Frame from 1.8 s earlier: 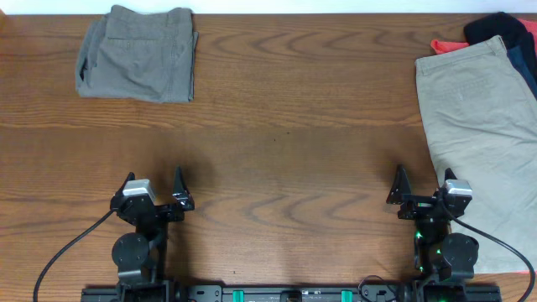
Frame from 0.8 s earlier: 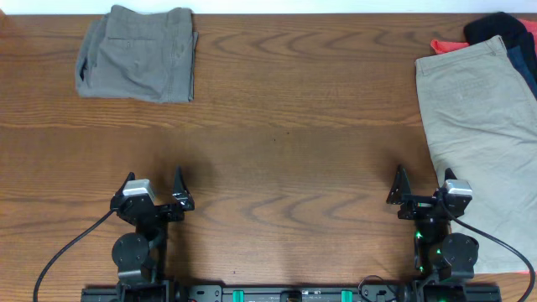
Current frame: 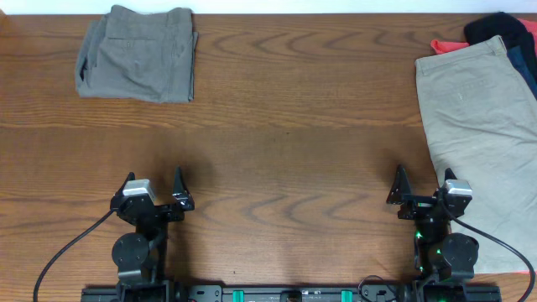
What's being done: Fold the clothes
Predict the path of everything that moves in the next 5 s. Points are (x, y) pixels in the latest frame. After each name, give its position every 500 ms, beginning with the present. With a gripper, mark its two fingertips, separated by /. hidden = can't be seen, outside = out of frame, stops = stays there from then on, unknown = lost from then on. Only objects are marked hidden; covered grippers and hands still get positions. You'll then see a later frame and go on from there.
khaki shorts: (489, 154) (489, 154) (489, 154) (489, 154) (489, 154) (489, 154) (489, 154) (489, 154) (490, 155) (493, 155) (476, 159)
robot's right gripper: (400, 166)/(445, 170) (384, 169)/(415, 169) (380, 170)/(403, 165) (398, 132)/(435, 128) (418, 59)/(465, 70) (421, 77)/(463, 79) (414, 83)/(448, 84) (419, 86)/(438, 87) (432, 90)/(432, 90) (447, 76)/(447, 76) (451, 60)/(451, 60)

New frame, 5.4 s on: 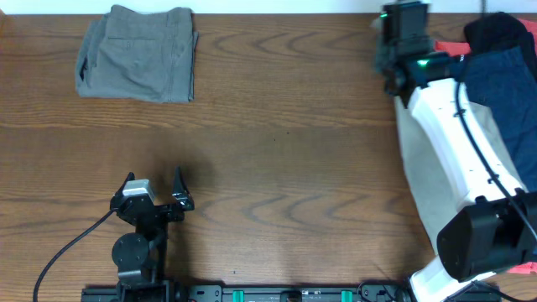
khaki shorts: (457, 163) (351, 158) (318, 164) (299, 168) stops
robot's right gripper: (395, 50)/(395, 50) (258, 105)/(258, 105) (212, 158)/(244, 135) (322, 109)/(361, 111) (378, 139)/(416, 154) (376, 167)/(413, 181) (380, 173)/(415, 186) (382, 174)/(413, 187) (383, 174)/(413, 187) (386, 177)/(410, 187) (396, 171)/(396, 171)

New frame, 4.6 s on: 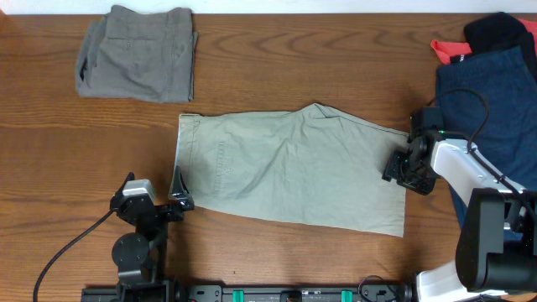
khaki shorts: (299, 168) (299, 164) (309, 163) stops
robot's left gripper: (135, 173)/(179, 168) (135, 173)/(179, 168) (135, 173)/(179, 168) (135, 173)/(179, 168) (135, 173)/(179, 168) (136, 172)/(179, 168) (154, 170)/(188, 166) (146, 160)/(186, 151) (164, 145)/(200, 138) (166, 155)/(197, 146) (176, 161)/(204, 152)
robot's right gripper: (388, 177)/(408, 186) (398, 167)/(398, 167) (395, 159)/(427, 173) (413, 121)/(453, 137) (486, 104)/(528, 129) (492, 105)/(533, 132) stops

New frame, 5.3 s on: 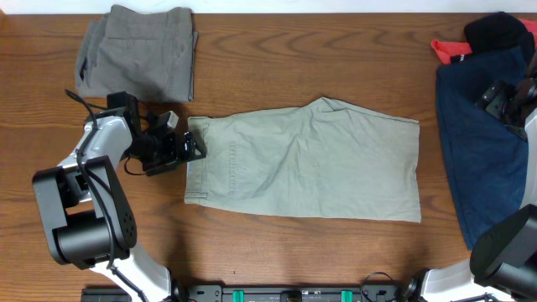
khaki shorts: (309, 163) (310, 163) (311, 163) (308, 163) (278, 164) (241, 159) (250, 160) (264, 160) (259, 157) (245, 153) (234, 154)
robot's left gripper: (177, 164)/(205, 155) (190, 163)/(214, 152) (202, 165)/(210, 161) (205, 166)/(206, 166) (171, 162)/(172, 162) (147, 134)/(148, 134) (183, 122)/(184, 122) (230, 116)/(231, 116) (215, 129)/(216, 129) (168, 110)/(169, 110) (154, 103)/(155, 103)

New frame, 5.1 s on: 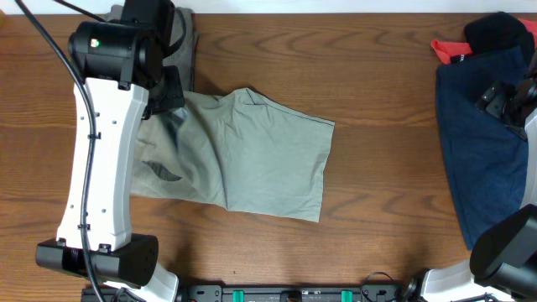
khaki shorts: (232, 155) (236, 156) (245, 157) (254, 159) (250, 161) stops
robot's left gripper: (155, 104)/(156, 104) (181, 107)/(182, 107) (211, 110)/(212, 110) (264, 120)/(265, 120) (292, 134)/(302, 137) (263, 138)/(297, 147) (195, 123)/(241, 124) (178, 166)/(225, 168) (209, 192)/(251, 197) (210, 185)/(247, 189) (221, 184)/(229, 185)

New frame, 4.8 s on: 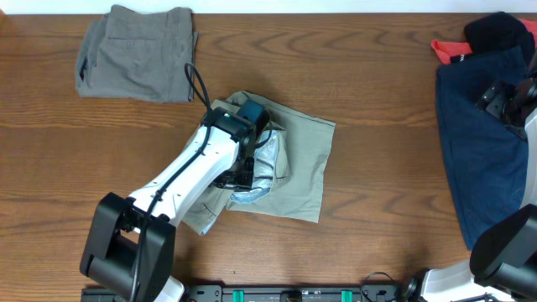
robot's left gripper: (215, 183)/(237, 187) (224, 183)/(225, 183) (231, 146)/(232, 146) (229, 144)/(235, 145) (227, 151)/(239, 153) (233, 176)/(254, 181) (233, 183)/(253, 188) (231, 184)/(244, 188) (233, 182)/(242, 185) (233, 178)/(241, 181) (236, 179)/(237, 179)

